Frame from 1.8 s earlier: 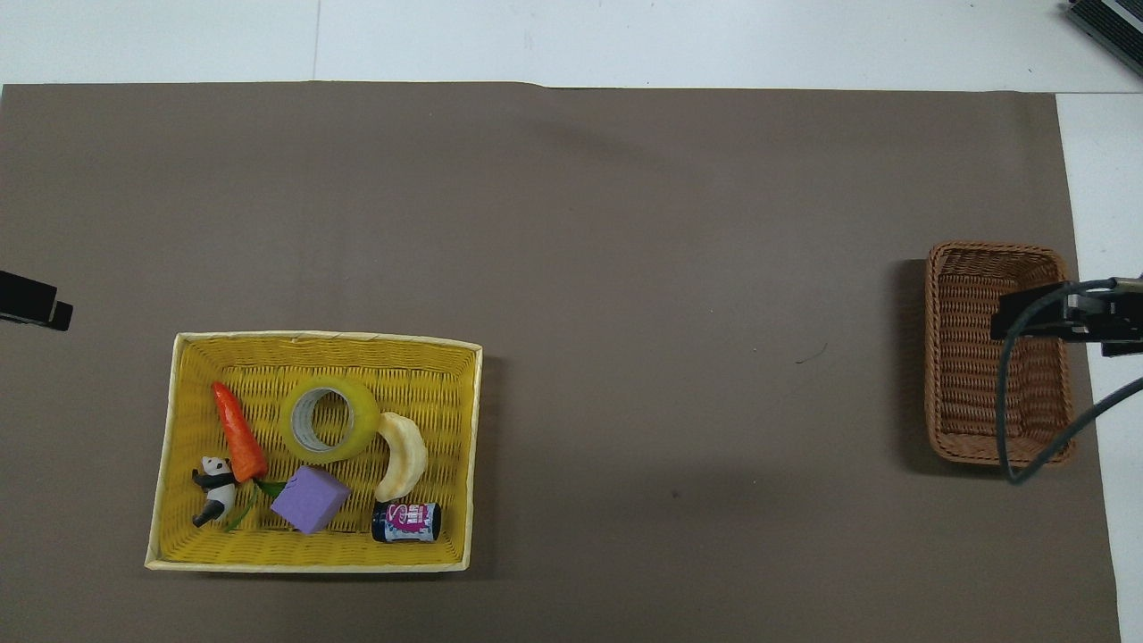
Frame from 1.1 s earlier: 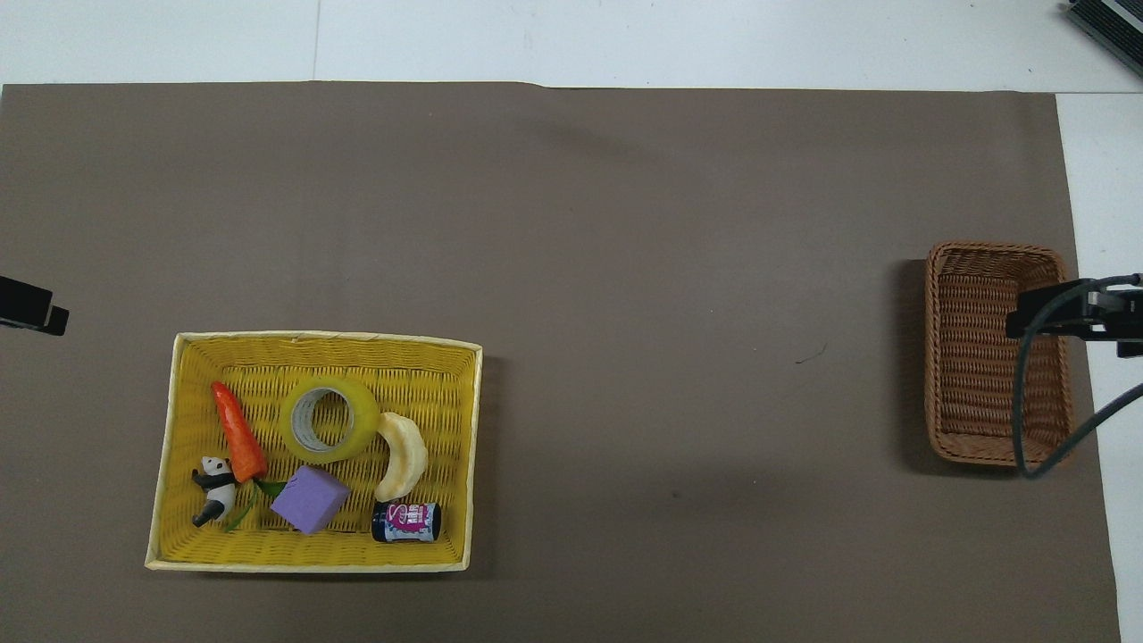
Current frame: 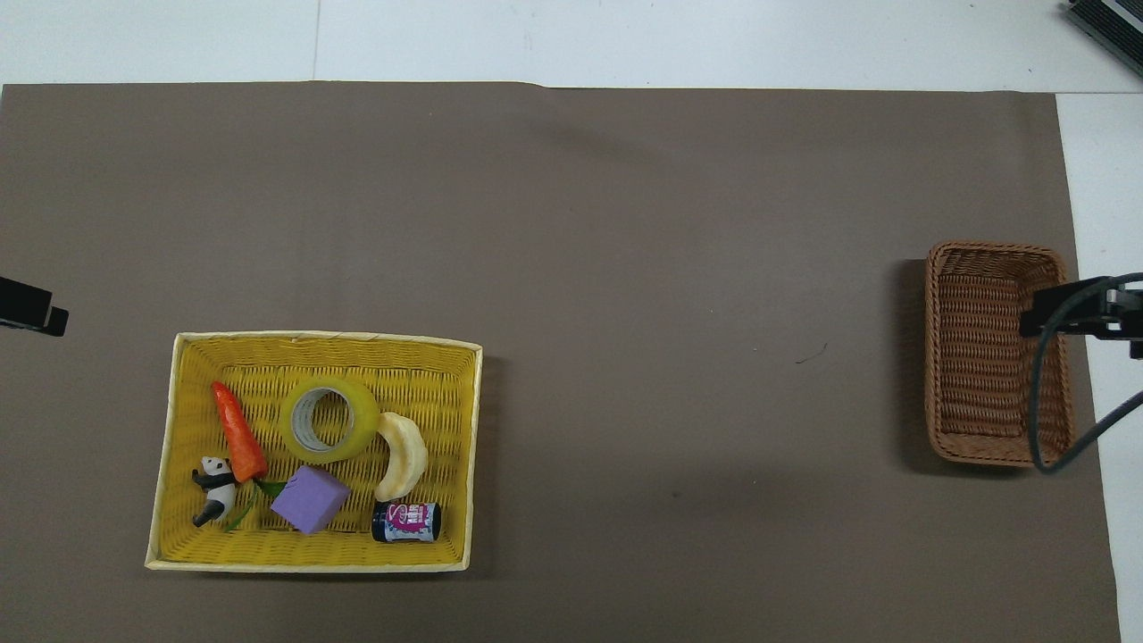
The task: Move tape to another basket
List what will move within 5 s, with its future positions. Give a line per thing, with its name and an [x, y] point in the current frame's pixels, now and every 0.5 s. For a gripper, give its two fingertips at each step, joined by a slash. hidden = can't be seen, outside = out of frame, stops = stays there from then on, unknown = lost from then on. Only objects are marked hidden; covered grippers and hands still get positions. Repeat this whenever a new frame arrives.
robot's left gripper: [54, 321]/outside [60, 322]/outside [55, 322]/outside [55, 322]/outside [55, 322]/outside [62, 338]/outside [64, 350]/outside [75, 359]/outside [175, 372]/[117, 352] [256, 397]/[200, 383] [312, 414]/[269, 409]

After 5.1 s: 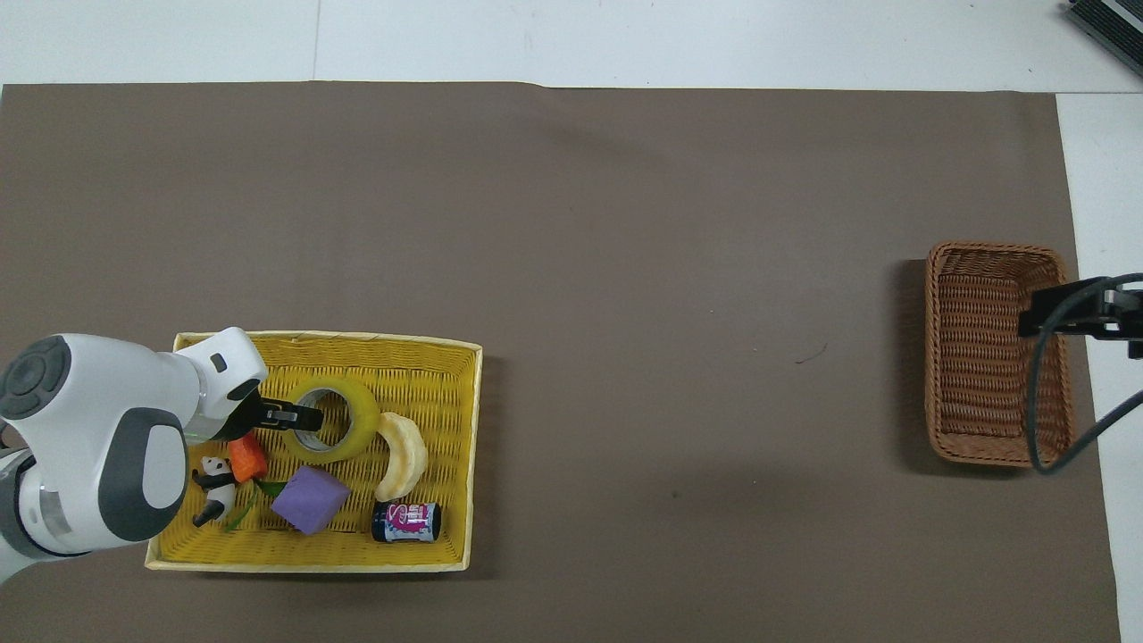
yellow tape roll: [329, 418] [327, 414] [317, 386] [312, 347] [404, 342] [605, 381] [699, 393] [752, 375] [782, 366] [786, 366] [796, 360]
robot's left gripper: [315, 417]/[275, 413] [315, 423]/[301, 422] [291, 381]/[277, 382] [325, 343]/[309, 348] [458, 361]/[443, 367] [586, 392]/[570, 397] [691, 409]/[675, 415] [747, 390]/[729, 395] [760, 370]/[743, 376] [761, 370]/[744, 376] [776, 356]/[743, 367]
robot's right gripper: [1137, 344]/[1030, 324] [1137, 344]/[1030, 324] [1137, 344]/[1030, 324] [1137, 344]/[1030, 324] [1137, 344]/[1030, 325] [1025, 343]/[923, 337] [866, 346]/[790, 335] [833, 336]/[779, 327] [847, 349]/[797, 344] [826, 358]/[792, 353] [829, 360]/[798, 352]

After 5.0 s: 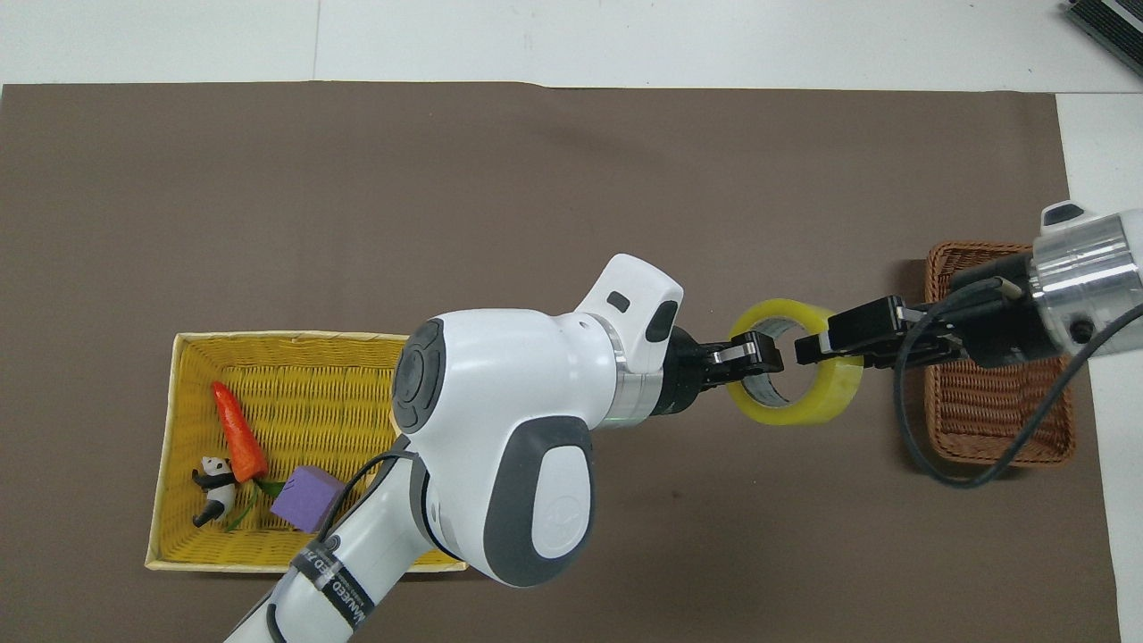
yellow tape roll: [793, 361] [836, 354] [921, 350] [1017, 333] [1048, 352] [1026, 362] [1014, 372] [1012, 376] [1000, 382] stops
robot's left gripper: [773, 358]/[744, 368] [770, 304]/[701, 348] [574, 274]/[510, 310] [379, 251]/[304, 263] [227, 273]/[141, 273] [171, 274]/[76, 273] [159, 275]/[64, 276] stops
robot's right gripper: [828, 360]/[798, 352] [866, 356]/[837, 346] [988, 352]/[960, 342] [1064, 335]/[1031, 325] [1091, 354]/[1064, 350] [1064, 367]/[1042, 360] [1060, 376]/[1041, 368] [1071, 371]/[1043, 360] [1094, 344]/[1062, 335] outside/[1086, 284] [1101, 292]/[1012, 284]

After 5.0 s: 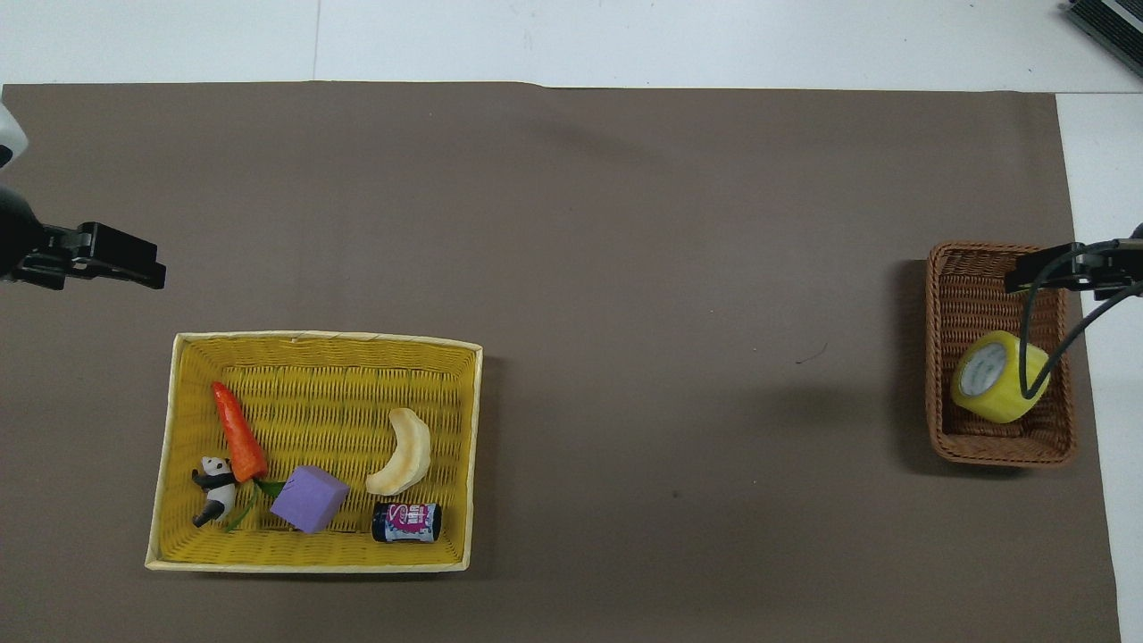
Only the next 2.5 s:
robot's right gripper: [1106, 288]/[1018, 282] [1006, 327]/[915, 313] [988, 320]/[888, 304] [1048, 315]/[939, 294] [1081, 306]/[972, 294] [1074, 318]/[966, 313]

